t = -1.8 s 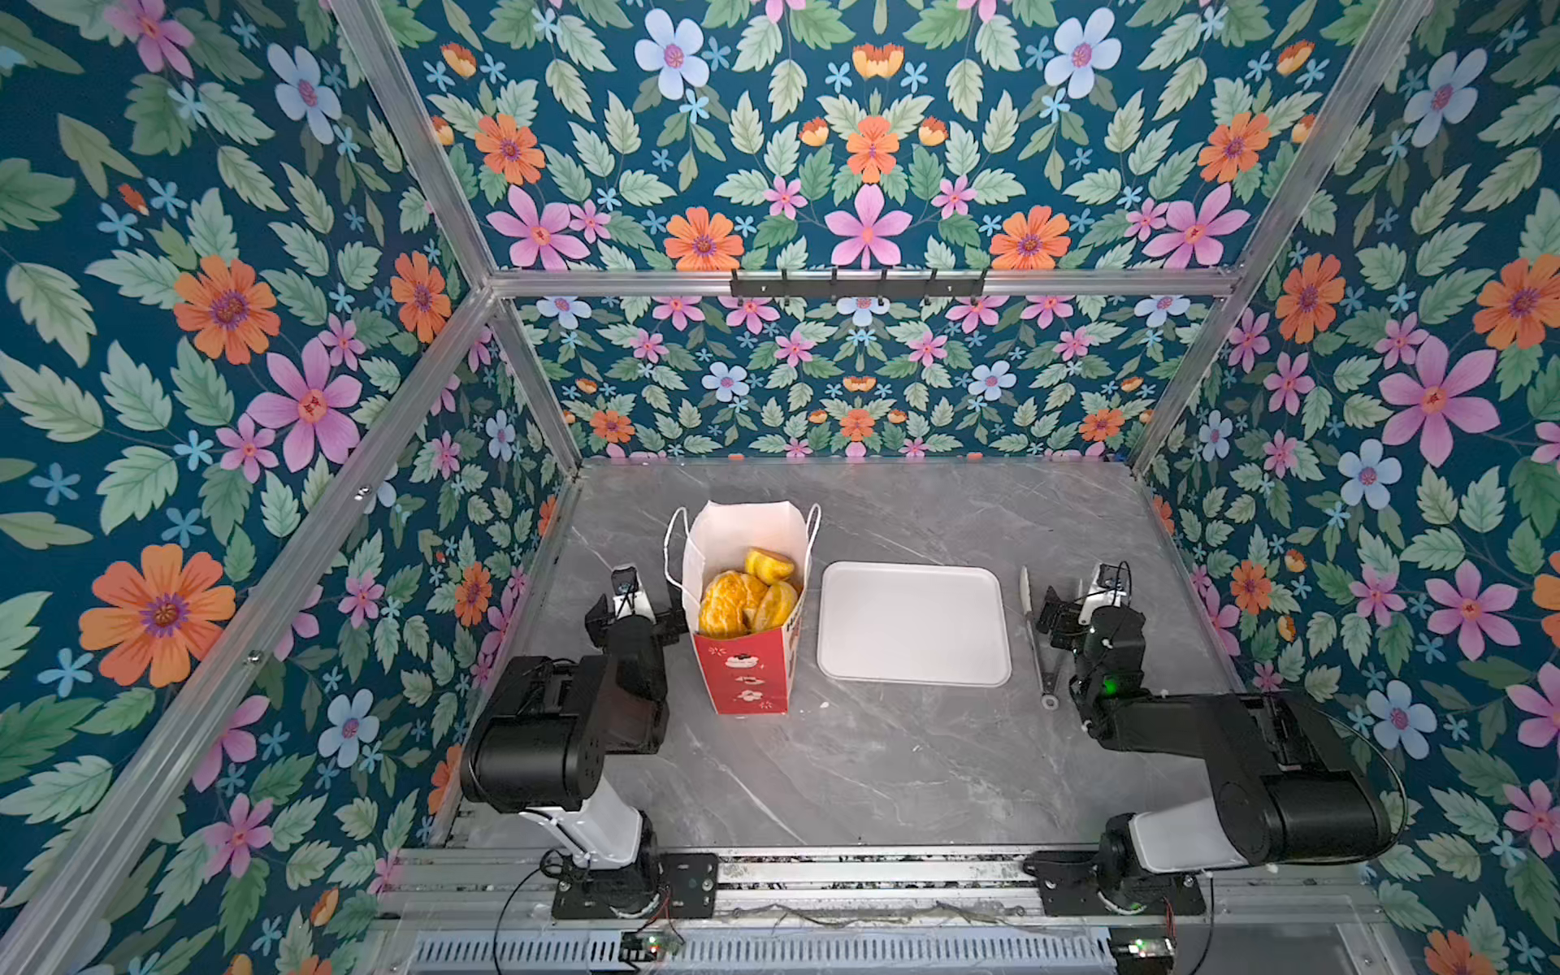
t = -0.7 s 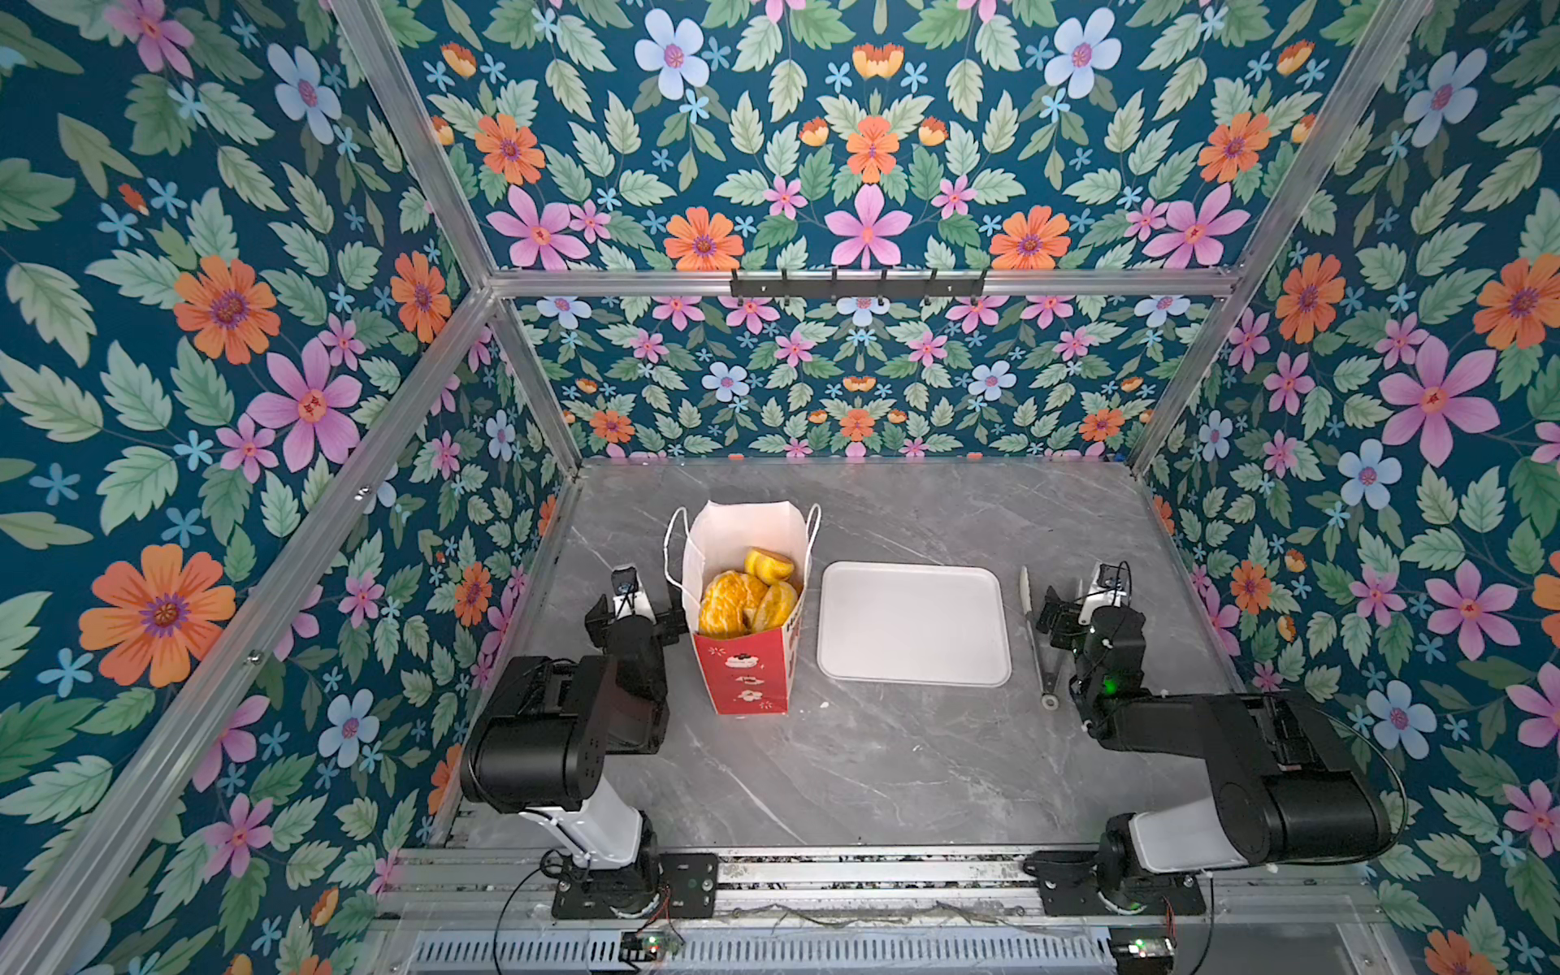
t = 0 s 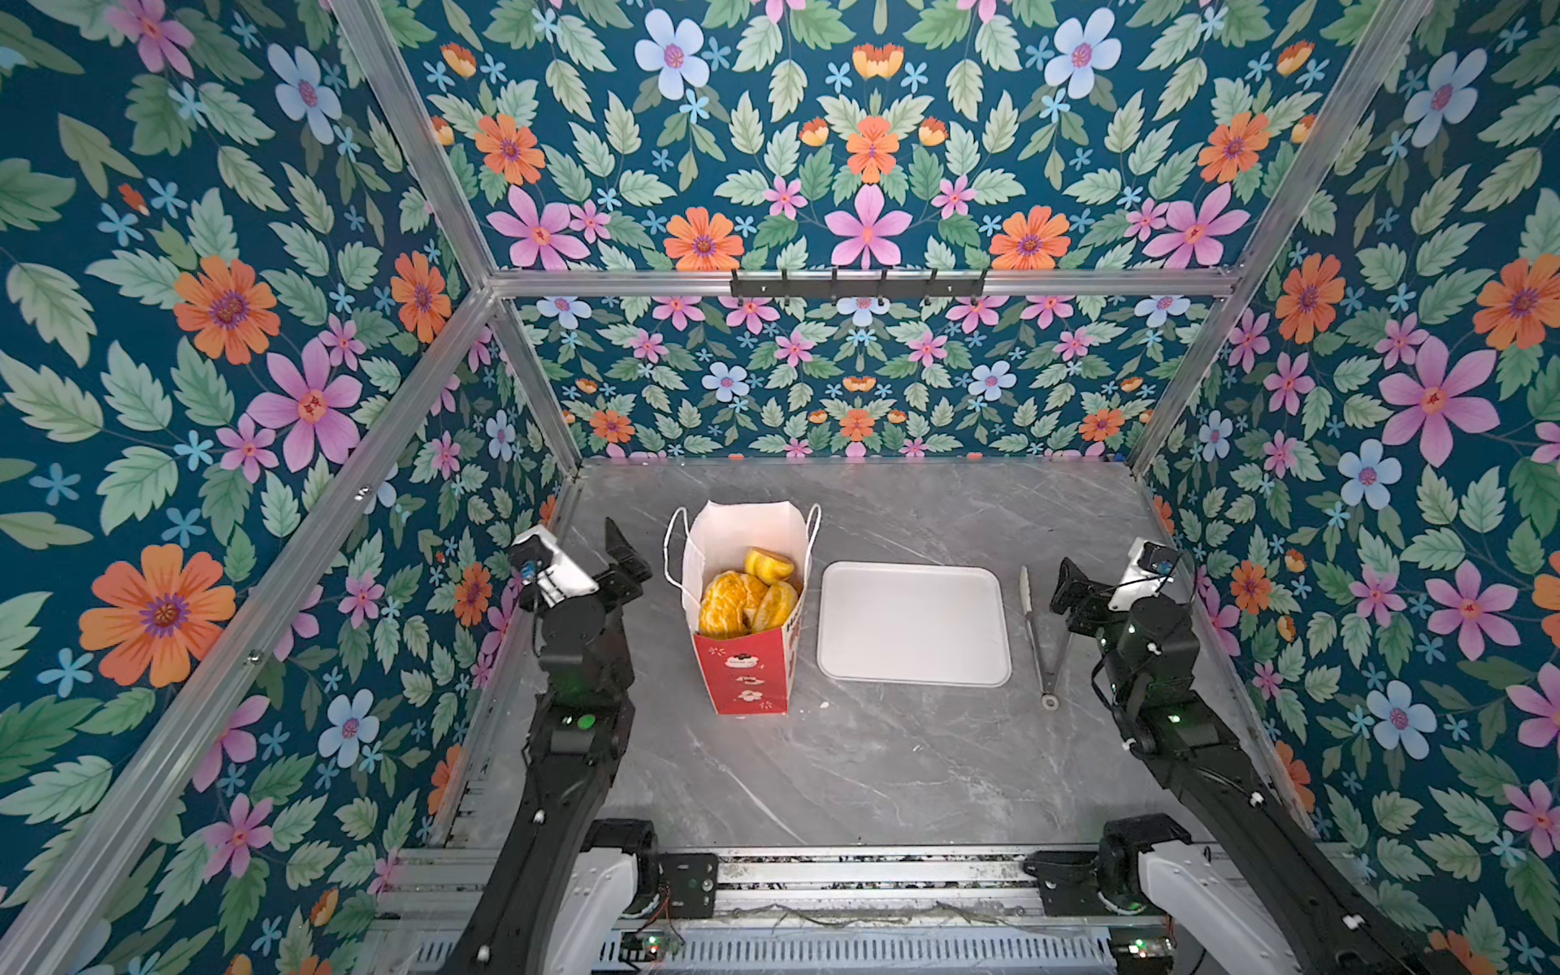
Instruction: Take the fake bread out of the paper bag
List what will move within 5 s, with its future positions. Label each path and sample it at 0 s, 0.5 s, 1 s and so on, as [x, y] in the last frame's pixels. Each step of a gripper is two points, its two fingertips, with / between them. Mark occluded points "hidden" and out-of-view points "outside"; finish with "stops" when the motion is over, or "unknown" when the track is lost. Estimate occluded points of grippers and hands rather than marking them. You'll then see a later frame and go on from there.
red and white paper bag: [746, 609] [746, 609] [746, 609] [746, 609] [739, 607] [713, 578] [727, 565] [748, 566] [760, 578] [767, 594] [773, 602]
metal tongs with white tips: [1048, 634] [1048, 634] [1048, 634] [1048, 634] [1048, 634] [1048, 634] [1048, 634] [1048, 634] [1028, 641] [962, 661] [921, 688]
large ring-shaped bread: [729, 602] [729, 602] [729, 602] [729, 602] [722, 598] [707, 561] [730, 547] [755, 549] [772, 562] [793, 579] [805, 587]
small striped bread roll: [768, 565] [768, 565] [768, 565] [768, 565] [768, 565] [734, 542] [747, 537] [769, 545] [780, 553] hidden hidden
small yellow bagel: [775, 607] [775, 607] [775, 607] [775, 607] [768, 607] [745, 585] [754, 583] [769, 590] [781, 607] [790, 629] [797, 640]
robot's left gripper: [547, 555]/[607, 523] [626, 572]/[684, 561] [653, 584]/[701, 573] [671, 569]/[698, 561] [693, 560]/[693, 560] [683, 529]/[683, 529] [734, 508]/[734, 508] [755, 519]/[755, 519] [774, 535]/[774, 535] [792, 556]/[792, 556] [806, 569]/[806, 569]
robot's right gripper: [1065, 563]/[1126, 580] [1045, 599]/[1104, 616] [1049, 617]/[1109, 637] [1051, 625]/[1112, 646] [1051, 630]/[1112, 650] [1053, 623]/[1116, 644] [1041, 637]/[1103, 656] [1026, 645]/[1078, 659] [1045, 657]/[1057, 660] [965, 655]/[973, 653] [909, 732]/[923, 722]

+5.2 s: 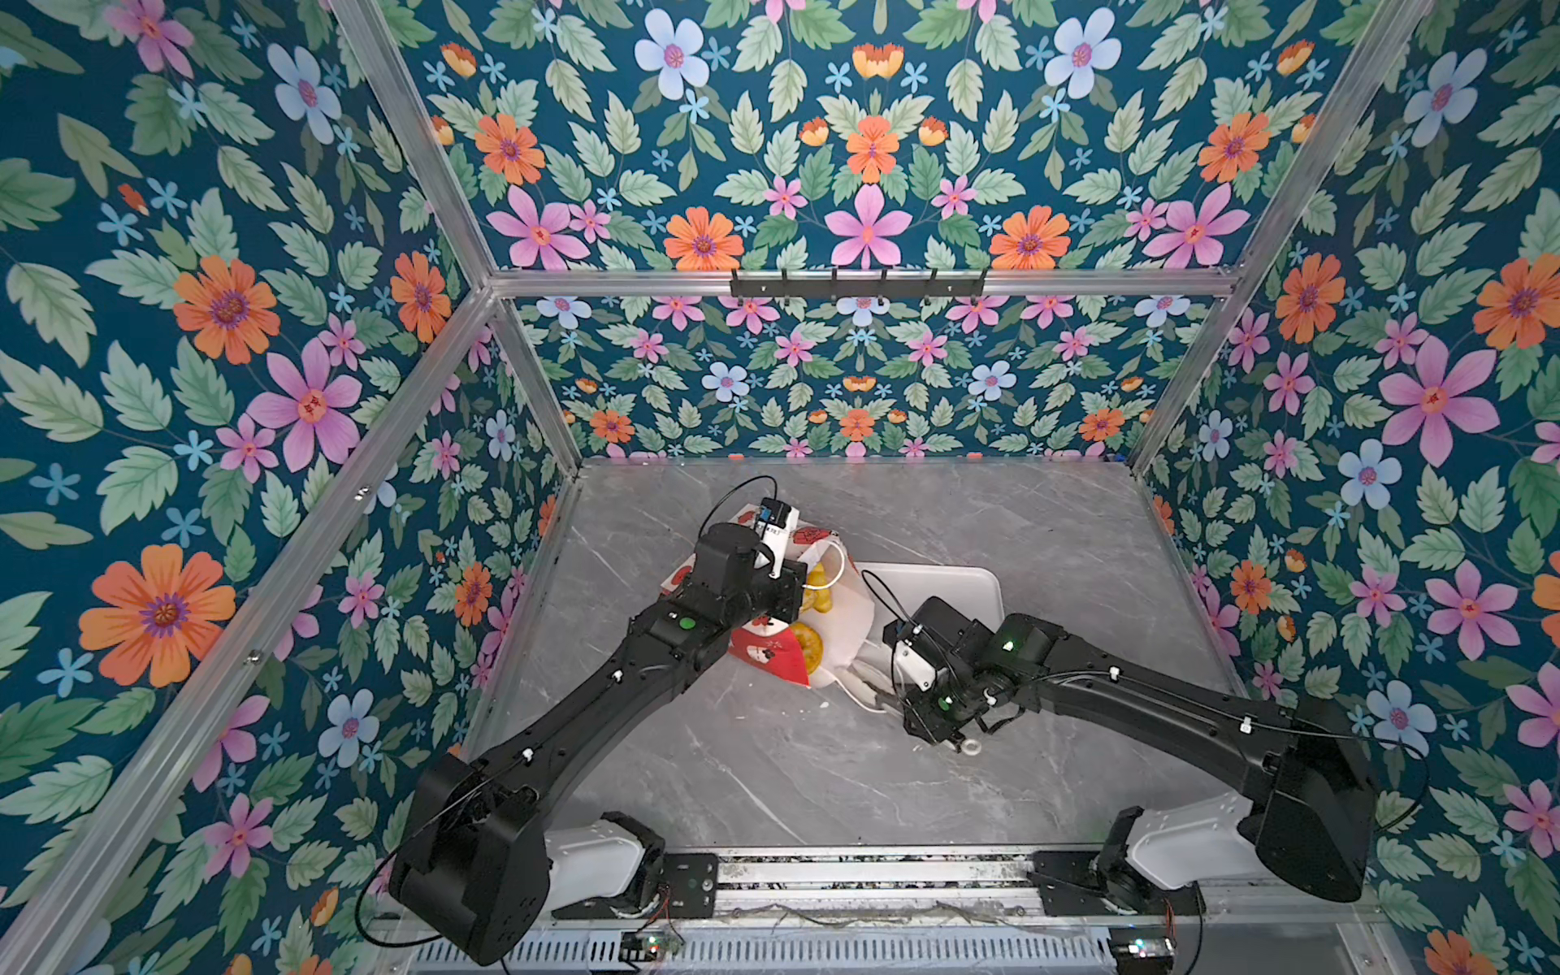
metal tongs with white tips: [907, 700] [909, 690] [897, 678] [887, 661] [885, 658] [883, 660] [880, 663] [865, 651] [856, 642] stops
robot's right gripper: [908, 729]/[925, 717] [913, 713]/[925, 705] [890, 690]/[905, 679] [886, 680]/[905, 668] [882, 682]/[901, 667] [903, 688]/[921, 668] [893, 682]/[907, 655] [882, 669]/[895, 640] [874, 661]/[883, 639] [890, 666]/[897, 650] [909, 671]/[918, 656]

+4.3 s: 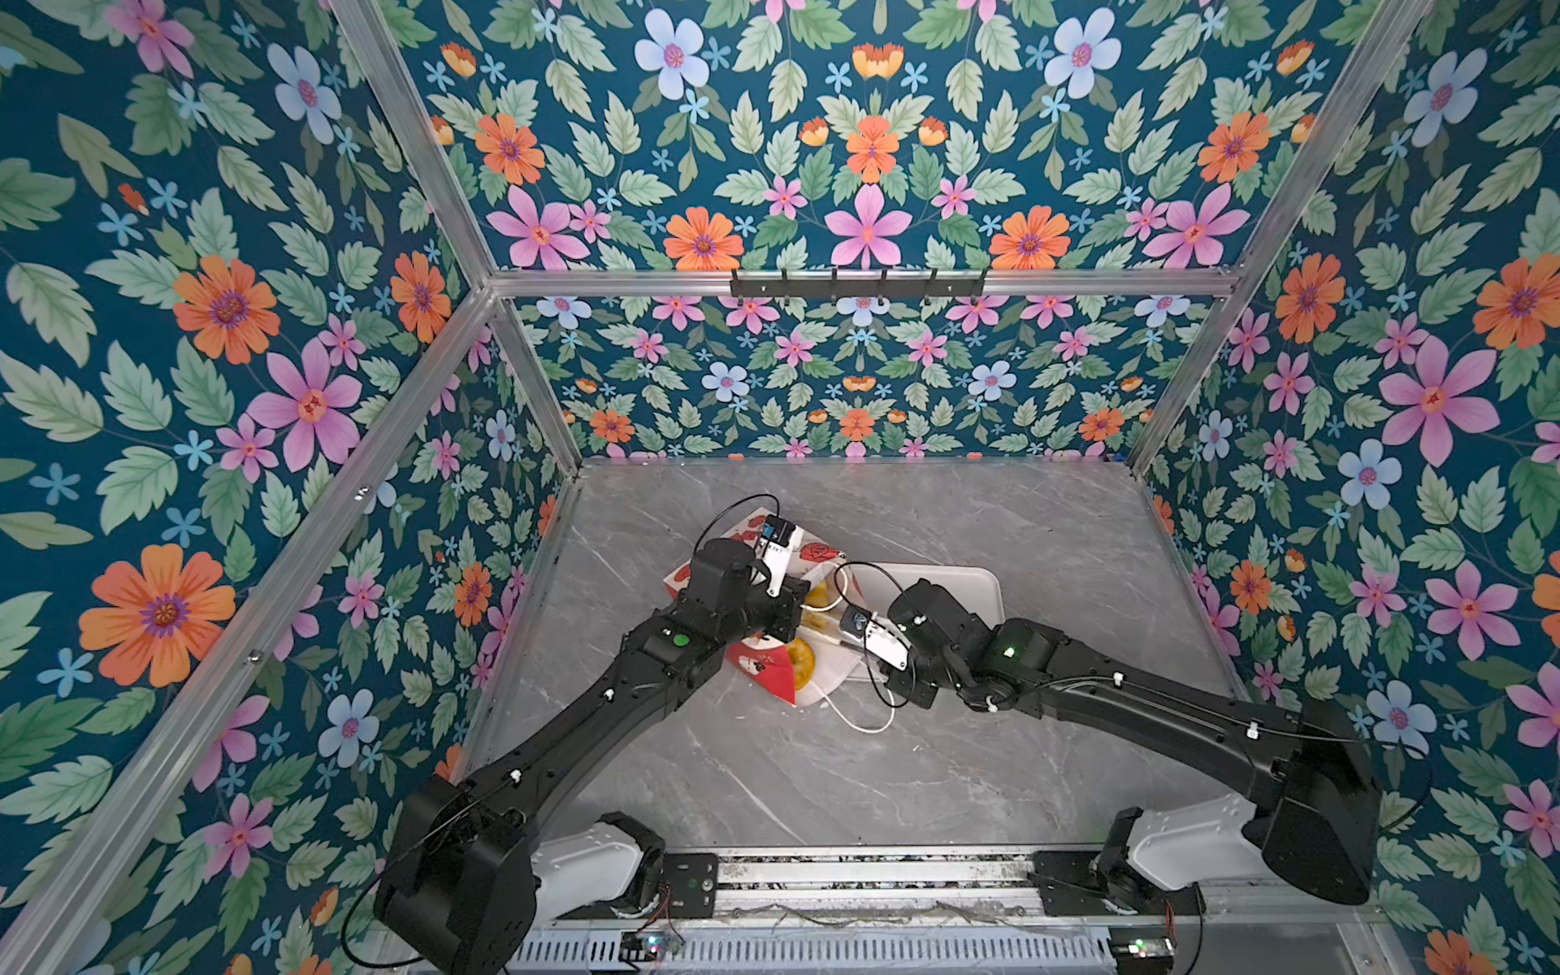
red and white paper bag: [770, 612] [773, 606] [775, 600] [778, 595] [785, 591] [785, 588] [782, 585] [774, 581] [759, 582] [750, 587] [746, 590]
metal tongs with white tips: [860, 643] [863, 636] [865, 629] [868, 622] [885, 627] [905, 624] [928, 616] [954, 615] [1009, 632] [1018, 646] [1022, 656]
large ring-shaped bread: [812, 604] [812, 598] [813, 592] [814, 585] [823, 583] [834, 579] [848, 574] [862, 564] [935, 572] [947, 596] [949, 611]
small yellow bagel: [795, 661] [797, 648] [800, 635] [802, 622] [811, 616] [816, 613] [819, 611] [815, 608] [796, 611] [786, 618] [782, 622]
robot's left gripper: [809, 586]/[810, 587] [808, 568]/[809, 568] [811, 560]/[812, 560] [811, 546]/[812, 546] [813, 537]/[815, 537] [815, 534]/[816, 534] [815, 533]/[816, 533] [811, 530]/[812, 530] [789, 534]/[790, 534] [773, 545]/[775, 545] [773, 546]/[774, 546]
robot's right gripper: [882, 664]/[889, 648] [904, 670]/[912, 655] [899, 667]/[909, 654] [875, 641]/[887, 630] [898, 642]/[910, 636] [897, 639]/[909, 636] [924, 633]/[935, 632] [947, 631]/[959, 629] [1006, 651]/[1019, 651] [998, 671]/[1010, 674] [1013, 671]/[1025, 677]

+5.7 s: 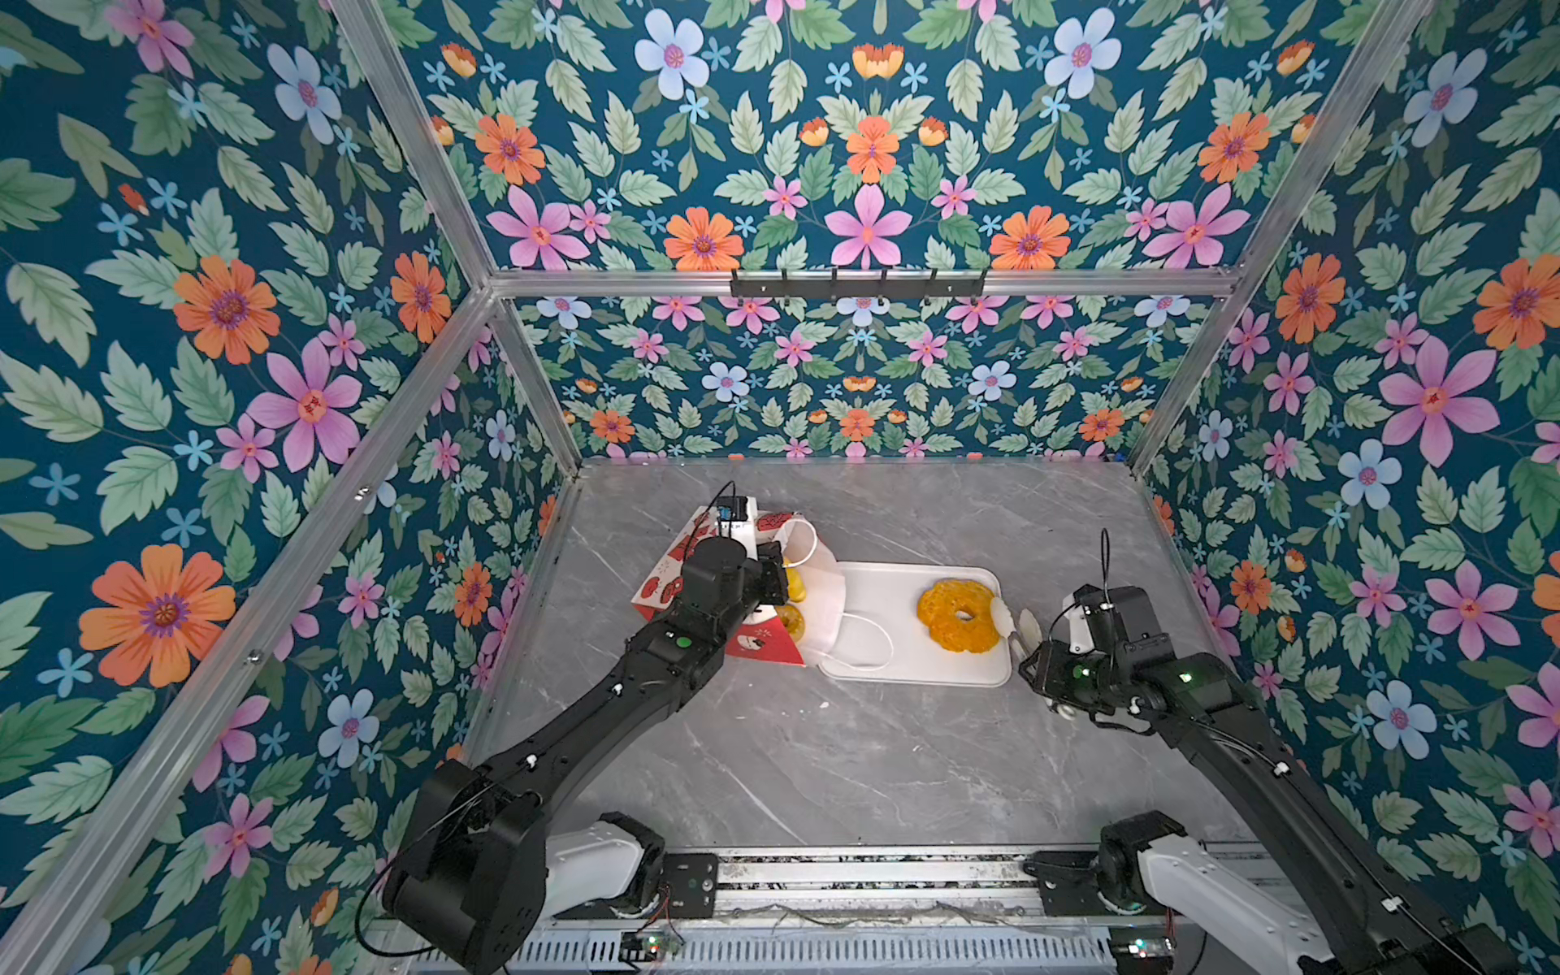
red and white paper bag: [746, 587] [748, 585] [751, 580] [751, 587] [751, 591] [749, 595] [738, 596] [724, 597] [700, 604] stops
metal tongs with white tips: [1033, 658] [1016, 641] [965, 634] [894, 639] [855, 637] [847, 632] [875, 646] [919, 656] [895, 636] [902, 626] [918, 618]
small striped bread roll: [792, 583] [795, 580] [795, 583] [795, 584] [796, 586] [799, 587] [824, 595] [868, 600] [846, 602] [858, 597] [864, 601]
small yellow bagel: [785, 619] [787, 617] [787, 617] [784, 625] [784, 630] [786, 634] [779, 635] [765, 636] [743, 641] stops
robot's left gripper: [775, 546]/[777, 546] [779, 544]/[781, 544] [789, 545]/[791, 546] [791, 556]/[795, 558] [790, 566]/[795, 568] [793, 569]/[798, 571] [784, 564]/[788, 565] [763, 565]/[766, 566] [738, 567]/[742, 568] stops
robot's right gripper: [1020, 670]/[1044, 678] [1003, 659]/[1023, 666] [961, 653]/[981, 651] [876, 667]/[898, 657] [851, 647]/[875, 635] [841, 649]/[855, 642] [864, 655]/[878, 648] [924, 676]/[937, 672] [896, 654]/[909, 654] [903, 644]/[919, 648] [915, 636]/[934, 639]

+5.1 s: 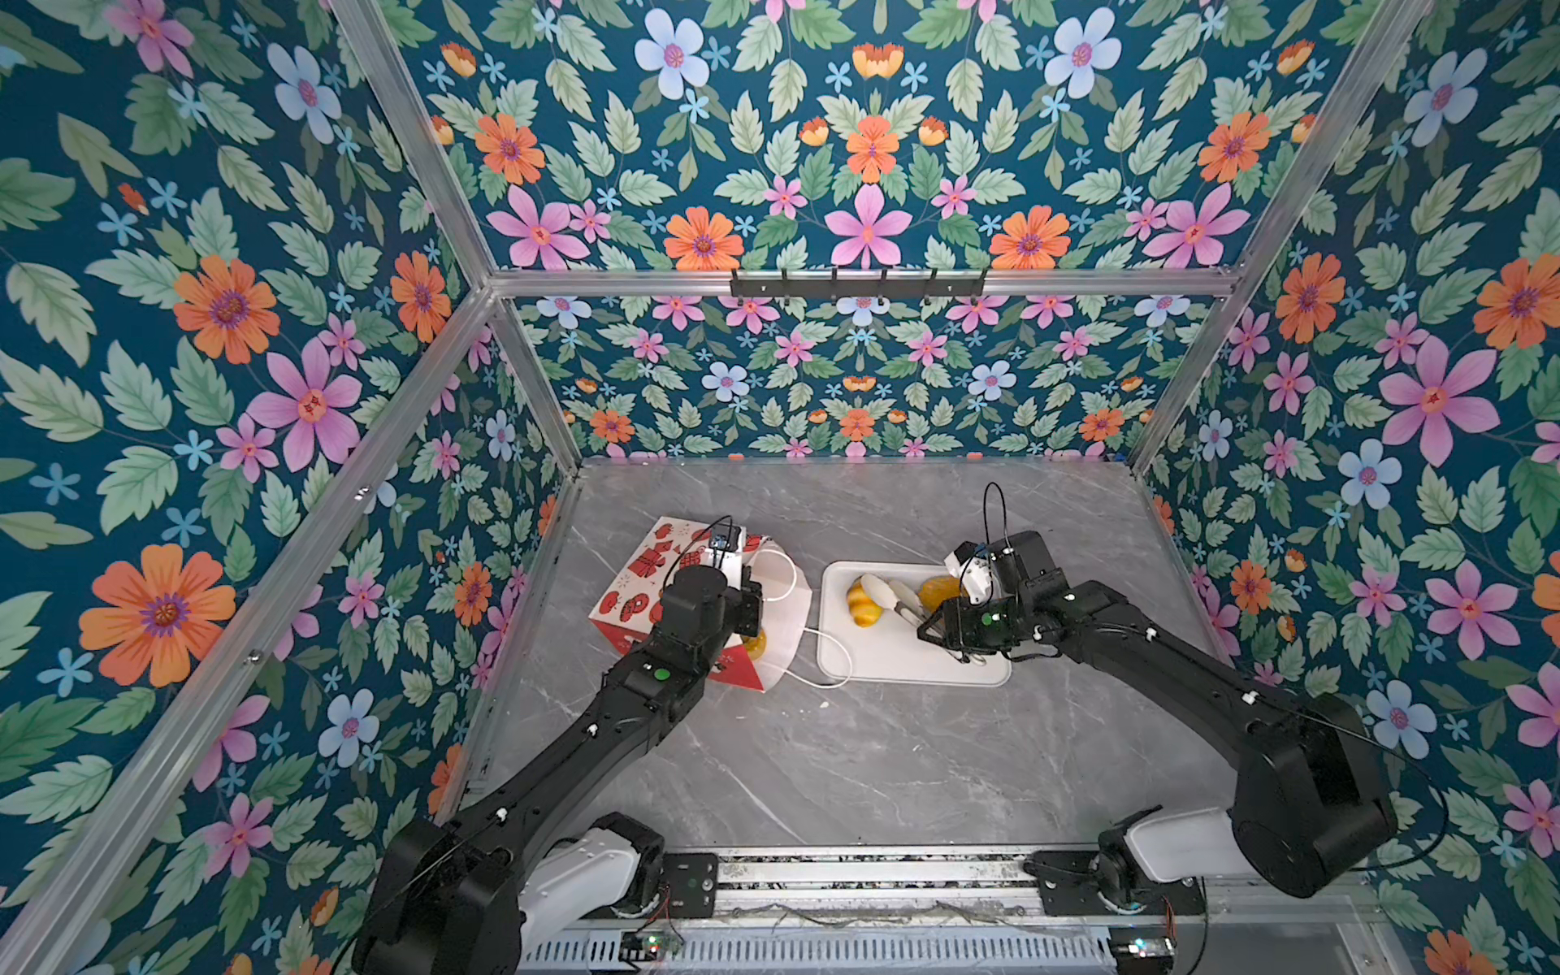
metal tongs with white tips: [921, 617] [907, 626] [904, 631] [902, 636] [847, 654] [819, 663] [814, 665] [845, 658] [898, 671] [948, 687] [958, 682]
small yellow bagel: [746, 641] [746, 641] [747, 641] [748, 641] [752, 643] [753, 643] [754, 643] [774, 637] [829, 640] [885, 648] [892, 643]
robot's right gripper: [919, 633]/[938, 636] [905, 639]/[923, 639] [903, 663]/[921, 663] [902, 653]/[920, 652] [849, 675]/[866, 672] [826, 678]/[842, 677] [820, 677]/[830, 677] [854, 675]/[864, 673] [918, 677]/[929, 676] [953, 709]/[967, 708] [960, 704]/[981, 703]

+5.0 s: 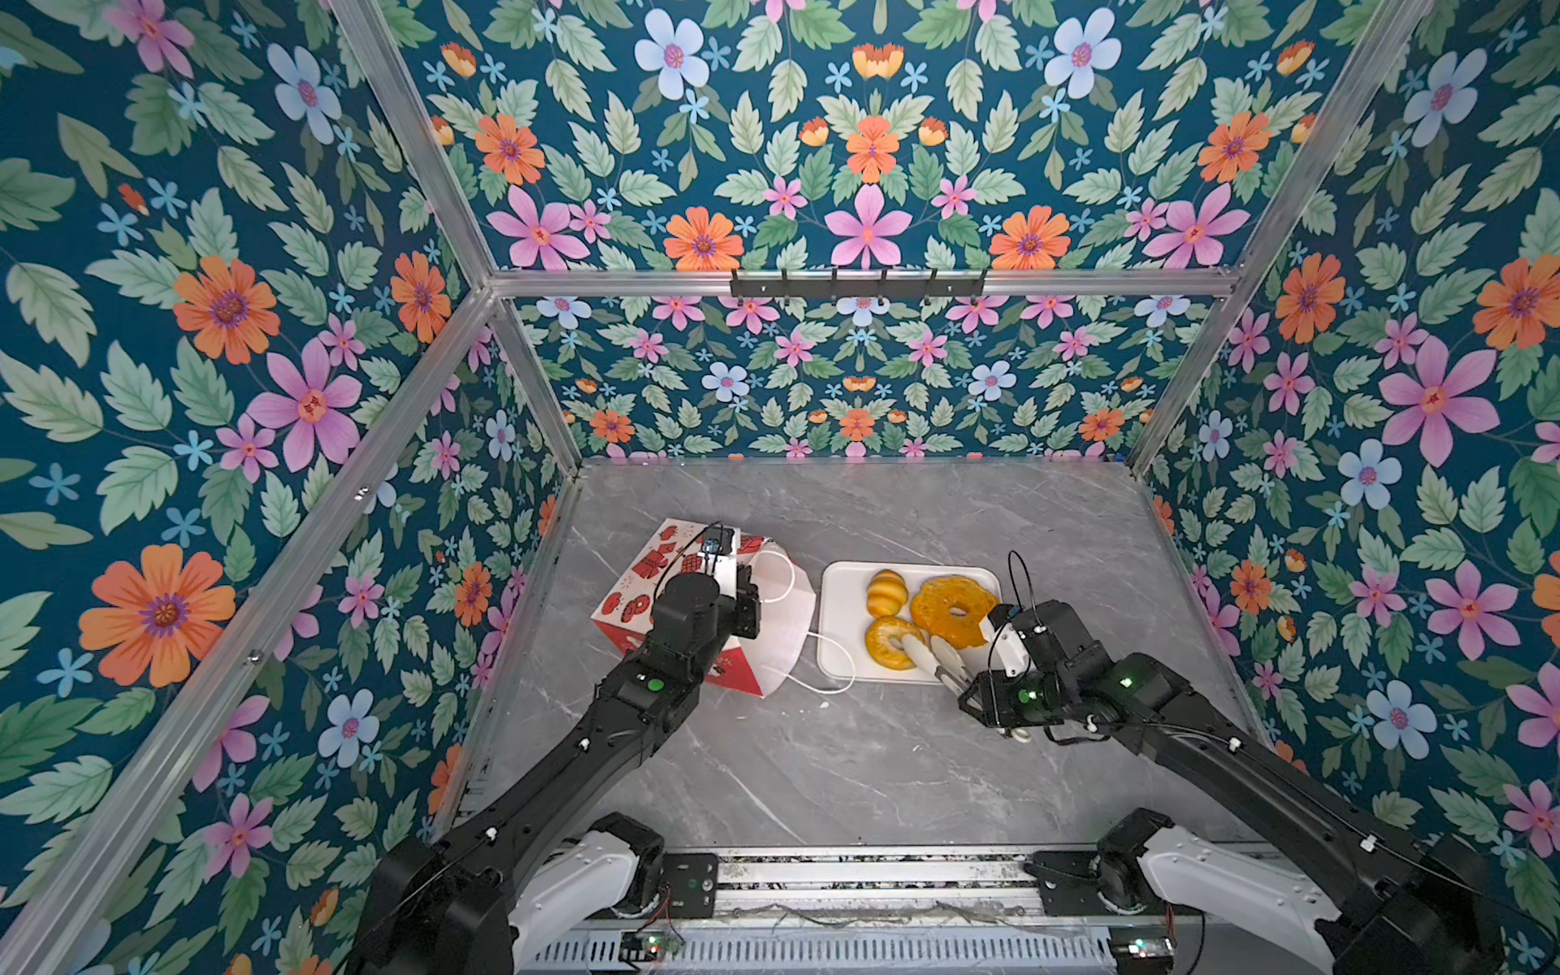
metal tongs with white tips: [958, 682] [946, 663] [838, 665] [815, 659] [796, 656] [785, 653] [788, 651] [796, 650] [819, 649] [866, 653] [897, 653]
oblong bread with orange topping: hidden hidden hidden hidden hidden hidden hidden hidden [767, 618] [801, 612] [829, 602]
robot's left gripper: [743, 569]/[748, 570] [744, 567]/[749, 568] [760, 580]/[762, 581] [765, 600]/[765, 601] [770, 603]/[770, 603] [768, 604]/[769, 604] [768, 603]/[769, 603] [769, 603]/[769, 603] [763, 583]/[764, 583] [749, 571]/[750, 571] [728, 567]/[730, 567]
robot's right gripper: [960, 704]/[981, 703] [945, 682]/[963, 678] [843, 685]/[859, 679] [821, 673]/[837, 668] [794, 676]/[810, 668] [795, 669]/[813, 660] [800, 667]/[819, 657] [802, 665]/[820, 656] [828, 667]/[841, 659] [873, 677]/[885, 668] [918, 664]/[930, 655]

